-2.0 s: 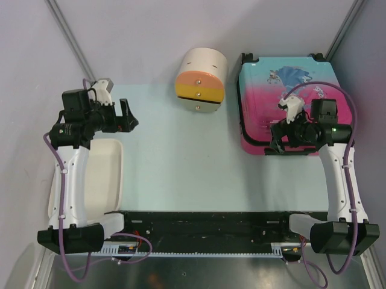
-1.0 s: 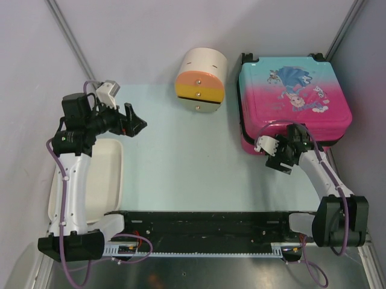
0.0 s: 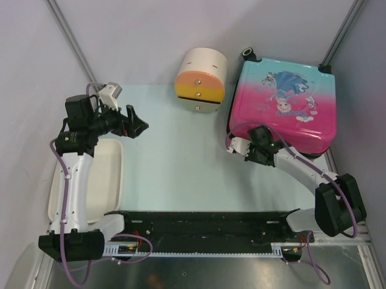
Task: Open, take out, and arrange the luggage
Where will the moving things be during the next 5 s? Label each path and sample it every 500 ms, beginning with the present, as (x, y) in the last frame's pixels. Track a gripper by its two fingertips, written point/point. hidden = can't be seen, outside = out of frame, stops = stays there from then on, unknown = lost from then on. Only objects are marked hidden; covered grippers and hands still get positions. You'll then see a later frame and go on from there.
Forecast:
pink and teal suitcase: (282, 107) (278, 108) (277, 109) (263, 121) (263, 121) (263, 121) (263, 120) (265, 116) stops
robot's left gripper: (130, 119)/(147, 124) (130, 119)/(147, 124) (132, 122)/(149, 127) (127, 127)/(145, 125) (146, 140)/(160, 136) (193, 157)/(204, 159) (208, 156)/(219, 155) (218, 143)/(226, 142) (216, 147)/(226, 149) (212, 146)/(220, 150) (210, 145)/(218, 149)
robot's right gripper: (261, 157)/(261, 157) (248, 167)/(255, 155) (247, 163)/(249, 160) (192, 162)/(201, 147) (209, 126)/(223, 113) (298, 146)/(314, 138) (294, 169)/(304, 164) (299, 148)/(310, 144) (296, 169)/(304, 165) (278, 176)/(284, 170) (280, 169)/(287, 162)

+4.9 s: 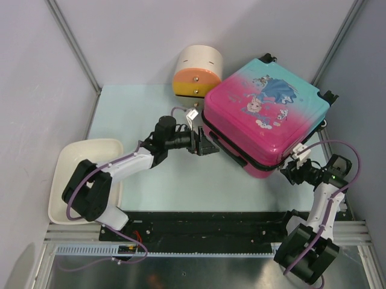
robot's right gripper: (280, 170)/(287, 163) (279, 166)/(281, 164) (278, 169)/(278, 169) (273, 172)/(273, 172) (267, 169)/(267, 169) (277, 171)/(279, 169) (280, 174)/(286, 167) (277, 166)/(279, 164) (284, 164)/(290, 159) (271, 178)/(279, 168) (266, 173)/(275, 166)

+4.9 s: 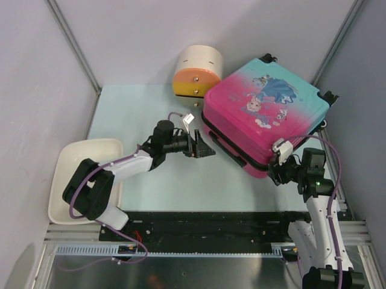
robot's left gripper: (206, 150)/(215, 152) (206, 151)/(215, 152) (206, 151)/(215, 152) (203, 152)/(213, 161) (236, 169)/(249, 183) (249, 164)/(264, 173) (250, 165)/(258, 168) (253, 168)/(253, 168) (241, 164)/(241, 164) (222, 146)/(222, 146) (216, 141)/(216, 141)
robot's right gripper: (267, 173)/(276, 166) (258, 175)/(266, 167) (238, 180)/(242, 171) (238, 150)/(247, 139) (276, 125)/(290, 122) (280, 126)/(294, 123) (278, 126)/(289, 124) (282, 125)/(289, 123) (284, 125)/(291, 123) (285, 126)/(292, 124) (269, 143)/(286, 132)

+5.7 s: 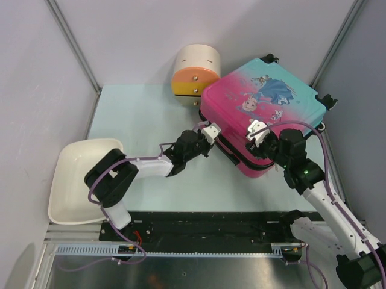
pink and teal suitcase: (262, 116) (266, 114) (271, 113) (275, 111) (275, 111) (275, 111) (276, 112) (286, 118) (306, 127) stops
robot's left gripper: (215, 139)/(215, 139) (202, 121)/(202, 121) (209, 114)/(209, 114) (218, 103)/(218, 103) (208, 85)/(217, 96) (216, 74)/(226, 83) (225, 101)/(233, 103) (242, 122)/(249, 127) (223, 141)/(232, 151) (199, 143)/(209, 154) (191, 145)/(202, 157)
robot's right gripper: (247, 144)/(256, 134) (259, 145)/(266, 135) (283, 144)/(290, 136) (290, 146)/(297, 138) (291, 152)/(309, 139) (302, 131)/(326, 131) (315, 128)/(339, 133) (320, 125)/(344, 129) (290, 113)/(311, 110) (254, 82)/(274, 76) (244, 77)/(263, 74)

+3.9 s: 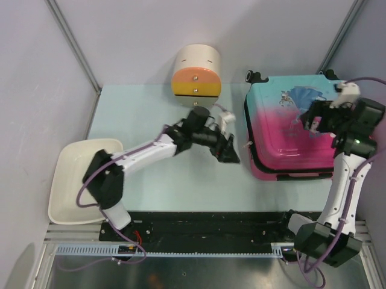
pink and teal suitcase: (306, 127) (306, 127) (306, 127) (306, 127) (306, 127) (306, 127) (306, 127) (305, 127) (297, 129) (284, 131) (282, 132)
robot's left gripper: (233, 151)/(240, 161) (201, 142)/(210, 154) (193, 145)/(203, 156) (187, 147)/(198, 158) (184, 148)/(195, 158) (180, 148)/(193, 158) (180, 150)/(192, 159) (178, 151)/(190, 160) (177, 150)/(190, 159) (181, 147)/(194, 156) (221, 171)/(230, 185)
robot's right gripper: (302, 116)/(324, 115) (255, 88)/(275, 82) (246, 75)/(265, 71) (243, 75)/(261, 71) (256, 62)/(276, 59) (256, 62)/(275, 58) (278, 52)/(299, 50) (264, 66)/(281, 57) (245, 80)/(259, 70) (214, 99)/(225, 89) (233, 78)/(252, 69)

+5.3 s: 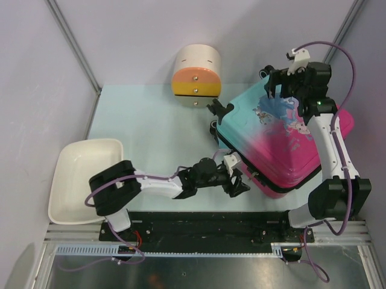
robot's left gripper: (243, 175)/(250, 188) (253, 181)/(258, 188) (253, 178)/(253, 178) (237, 166)/(237, 166) (208, 135)/(208, 135) (207, 124)/(207, 124) (207, 120)/(207, 120) (206, 120)/(206, 120) (206, 120)/(206, 120) (204, 125)/(204, 125) (205, 130)/(205, 130)
robot's right gripper: (265, 86)/(286, 80) (273, 96)/(293, 92) (273, 102)/(292, 99) (274, 110)/(294, 106) (283, 116)/(301, 111) (284, 114)/(301, 108) (270, 104)/(288, 98) (211, 86)/(227, 75) (204, 104)/(219, 93) (205, 106)/(212, 101) (202, 124)/(207, 117)

